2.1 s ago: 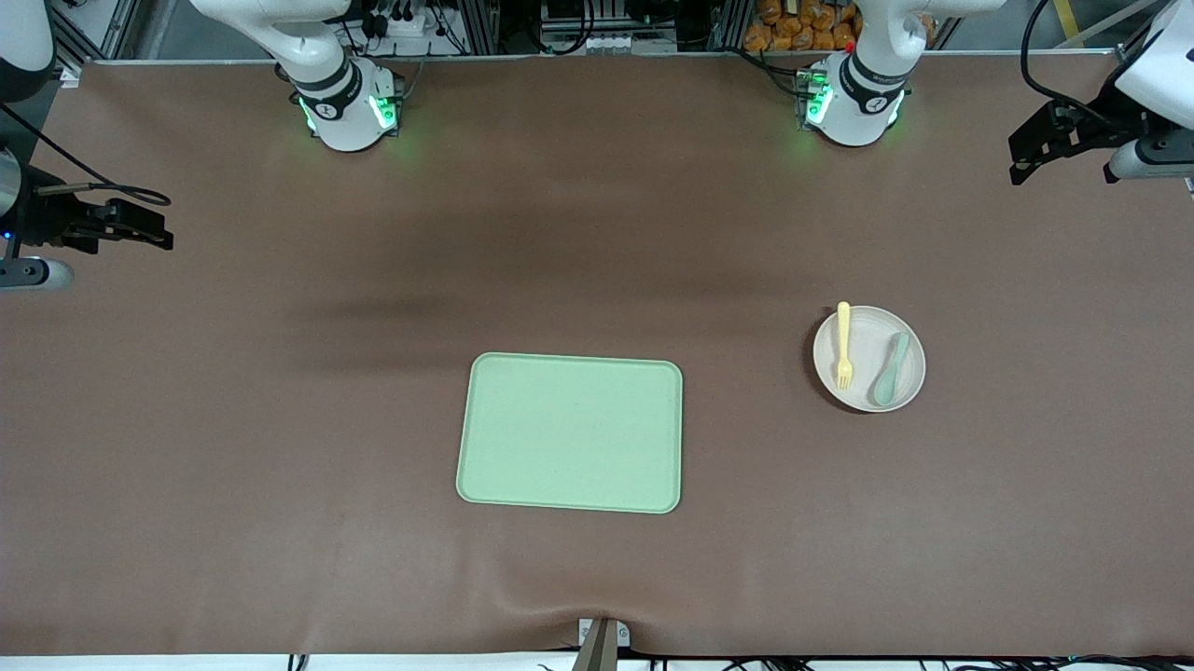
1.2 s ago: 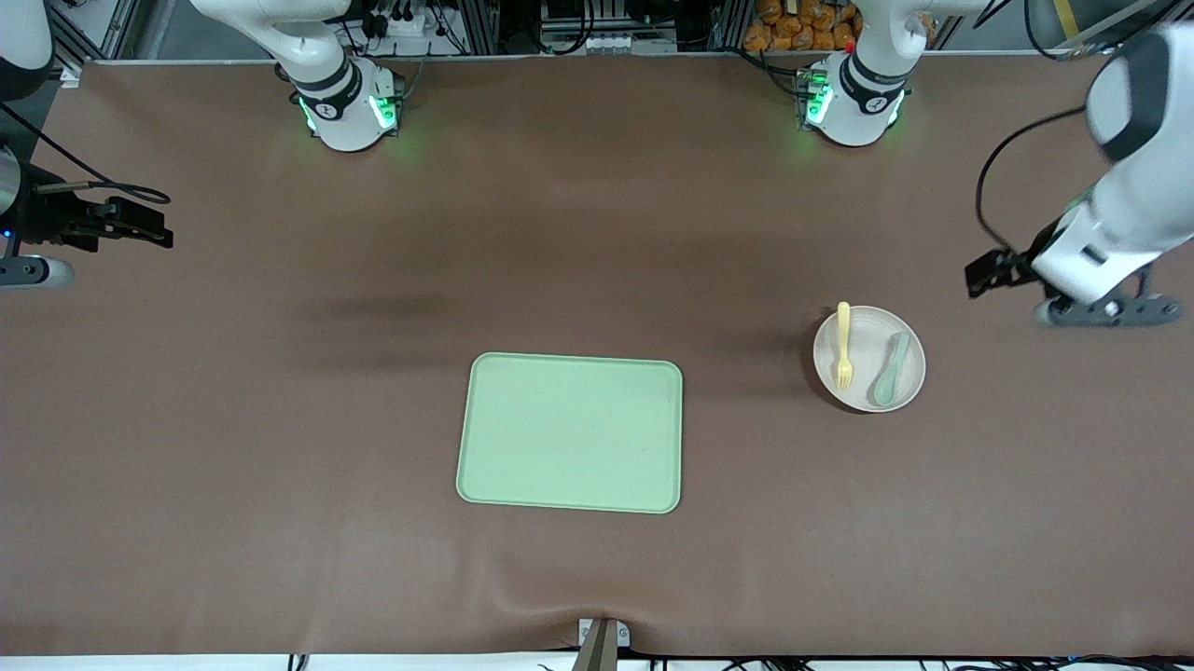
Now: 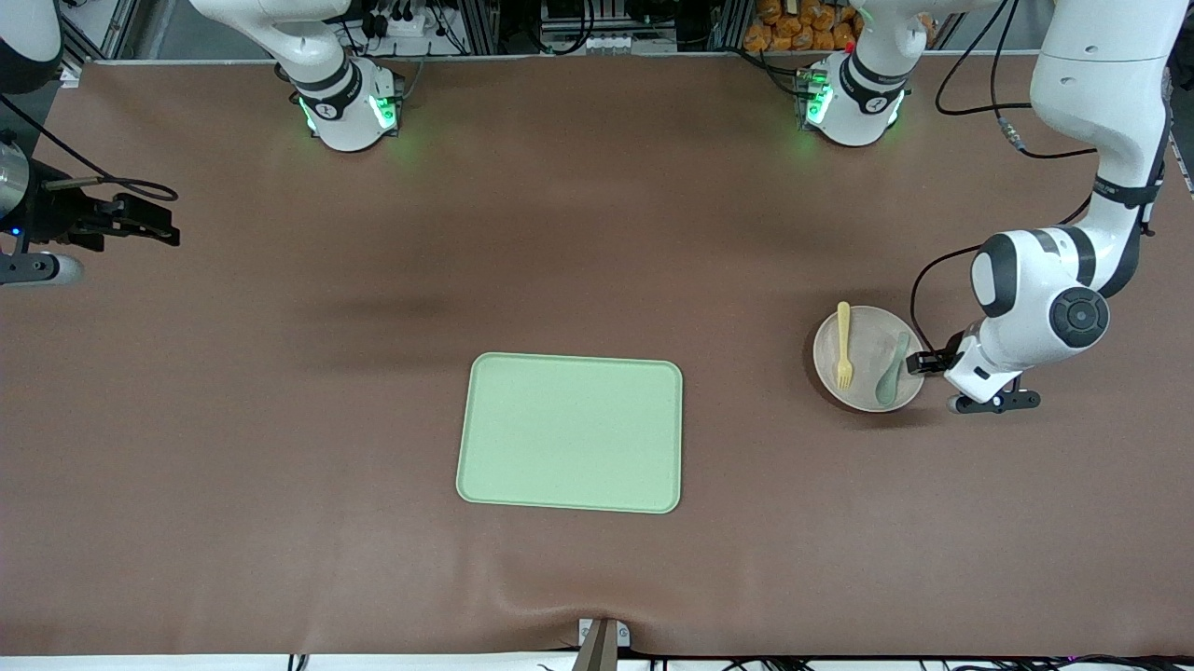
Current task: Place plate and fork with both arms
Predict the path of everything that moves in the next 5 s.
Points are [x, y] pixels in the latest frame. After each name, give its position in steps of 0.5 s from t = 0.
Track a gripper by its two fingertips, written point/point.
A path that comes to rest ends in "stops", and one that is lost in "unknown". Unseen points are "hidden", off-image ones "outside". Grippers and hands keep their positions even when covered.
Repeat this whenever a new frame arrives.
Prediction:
round beige plate: [869, 360] [869, 360] [854, 383] [810, 412] [710, 425] [640, 435] [621, 436] stops
yellow fork: [843, 345] [843, 345] [842, 381] [806, 416] [707, 429] [638, 438] [618, 438] stops
pale green spoon: [892, 369] [892, 369] [880, 388] [840, 412] [741, 423] [669, 432] [648, 436] stops
robot's left gripper: [914, 370]/[950, 367] [906, 370]/[927, 368] [908, 375]/[912, 374] [863, 398]/[865, 398] [750, 401]/[752, 401] [685, 420]/[688, 419] [667, 424]/[670, 423] [665, 437]/[681, 435] [731, 438]/[784, 433] [973, 280]/[1041, 269] [1017, 262]/[1095, 253]
robot's right gripper: [106, 244]/[175, 239] [106, 244]/[176, 238] [105, 243]/[175, 238] [102, 243]/[172, 238] [102, 243]/[172, 238] [102, 243]/[171, 238] [105, 244]/[173, 240] [152, 258]/[216, 249] [274, 300]/[332, 281] [374, 359]/[426, 339] [477, 405]/[527, 377]

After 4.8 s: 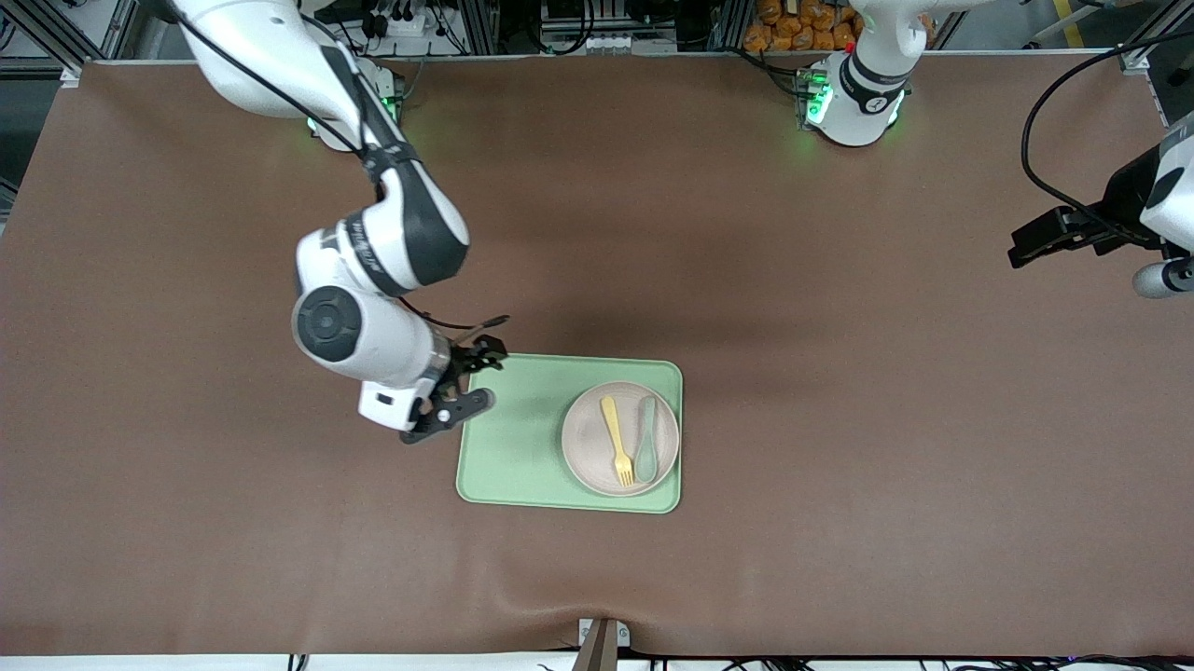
robot's left gripper: [1015, 261]/[1091, 248] [1019, 265]/[1096, 259] [1029, 263]/[1107, 260] [1046, 267]/[1123, 262] stops
robot's right gripper: [444, 389]/[494, 364] [526, 423]/[574, 393] [560, 438]/[607, 409] [567, 432]/[613, 407] [579, 440]/[624, 415] [578, 441]/[624, 417] [577, 440]/[622, 417] [576, 440]/[621, 416] [589, 437]/[632, 411] [586, 441]/[627, 413] [588, 440]/[623, 416]

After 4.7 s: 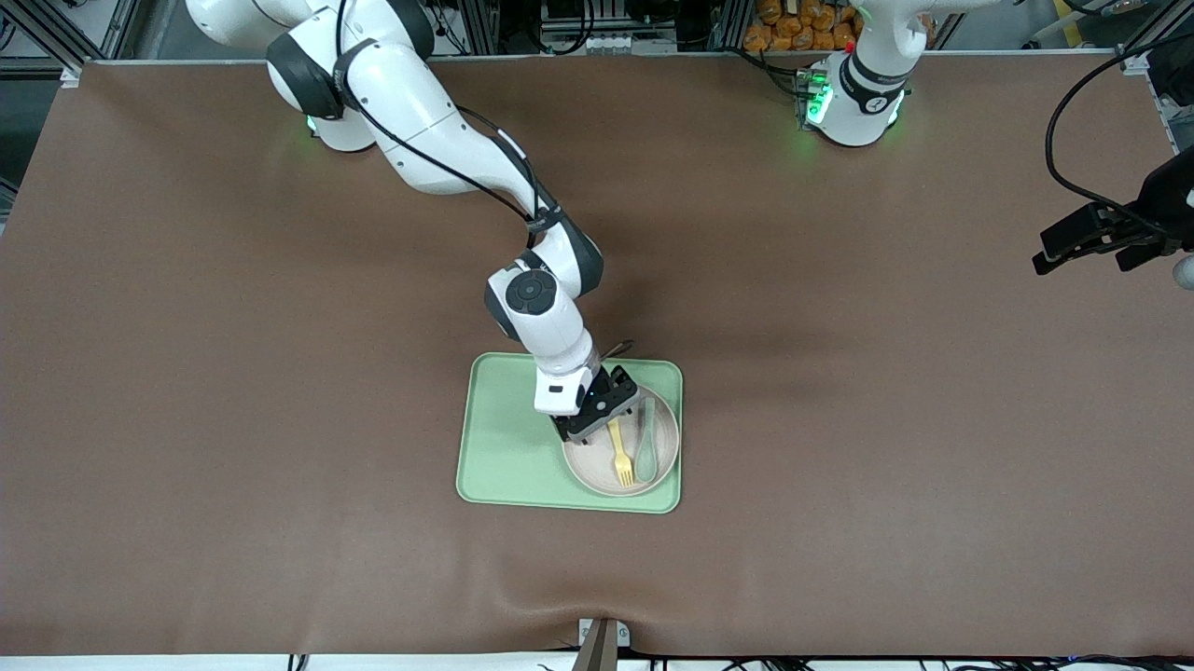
yellow fork: [618, 440] [618, 444] [618, 445] [616, 444] [586, 440] [530, 447] [500, 442] [492, 435] stops
robot's left gripper: [1040, 268]/[1116, 264] [1040, 268]/[1116, 264] [1044, 268]/[1120, 264] [1057, 269]/[1133, 264] stops
robot's right gripper: [585, 441]/[626, 413] [598, 438]/[616, 425] [602, 437]/[611, 431] [600, 433]/[609, 427] [587, 428]/[596, 423] [516, 436]/[527, 433] [490, 425]/[500, 424] [487, 418]/[497, 418] [484, 416]/[504, 417] [464, 404]/[511, 407] [411, 389]/[463, 390]

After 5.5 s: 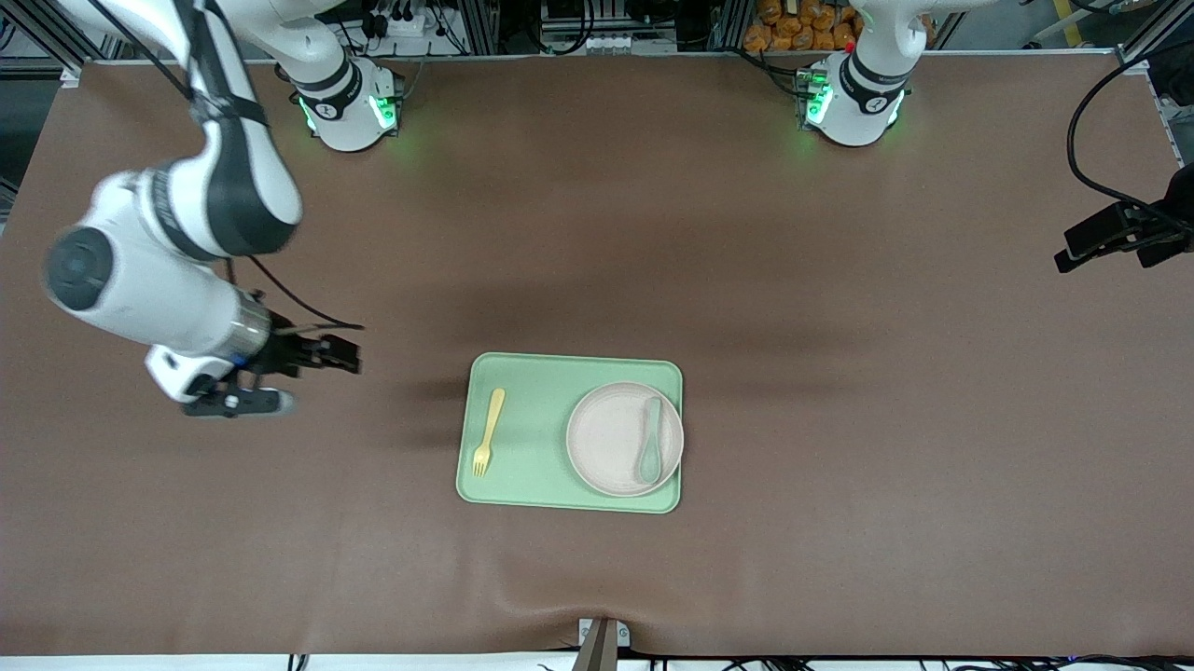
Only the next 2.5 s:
robot's right gripper: [296, 370]/[352, 366] [158, 293]/[220, 293] [71, 226]/[144, 228] [52, 223]/[130, 223] stops

